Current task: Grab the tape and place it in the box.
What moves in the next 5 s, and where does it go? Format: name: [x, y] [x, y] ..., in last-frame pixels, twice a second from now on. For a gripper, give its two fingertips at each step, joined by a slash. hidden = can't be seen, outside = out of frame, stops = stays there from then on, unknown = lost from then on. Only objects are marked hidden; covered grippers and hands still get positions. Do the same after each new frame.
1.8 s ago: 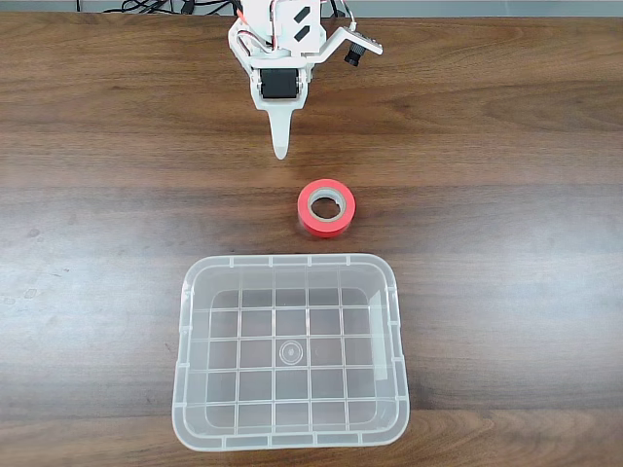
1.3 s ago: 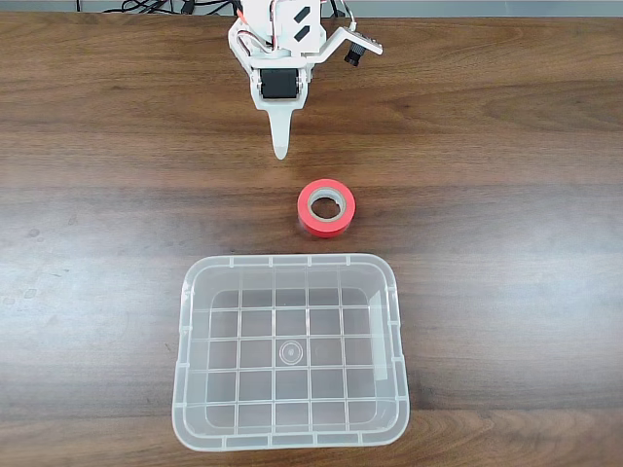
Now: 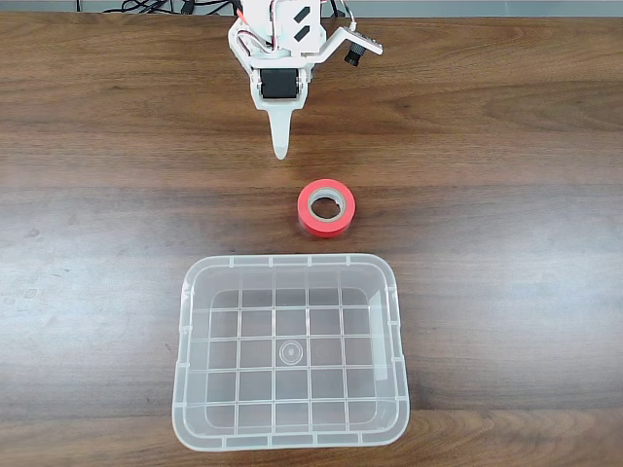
red tape roll: [326, 207] [326, 207] [326, 207] [326, 207] [326, 207] [326, 207] [325, 207] [324, 205] [320, 196] [322, 182] [332, 161]
gripper: [281, 161]/[281, 161] [281, 161]/[281, 161] [281, 157]/[281, 157] [301, 136]/[301, 136] [307, 161]/[307, 161] [312, 191]/[312, 191] [310, 192]/[316, 204] [310, 179]/[317, 194] [310, 183]/[312, 187] [312, 177]/[315, 181] [322, 131]/[325, 134]

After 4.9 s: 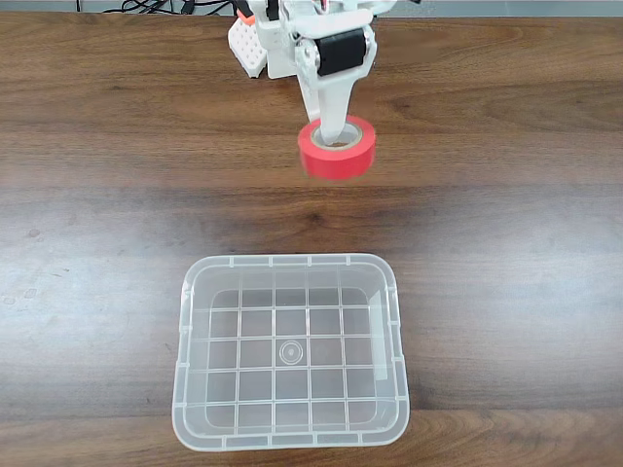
red tape roll: [337, 147] [310, 218] [284, 289] [265, 348] [273, 363] [275, 370] stops
gripper: [322, 138]/[325, 142] [314, 128]/[316, 131] [260, 223]/[261, 227] [262, 328]/[263, 334] [269, 331]/[272, 351] [269, 322]/[273, 343] [266, 227]/[266, 227] [267, 102]/[267, 102] [276, 144]/[276, 144] [278, 162]/[278, 162] [278, 163]/[278, 163]

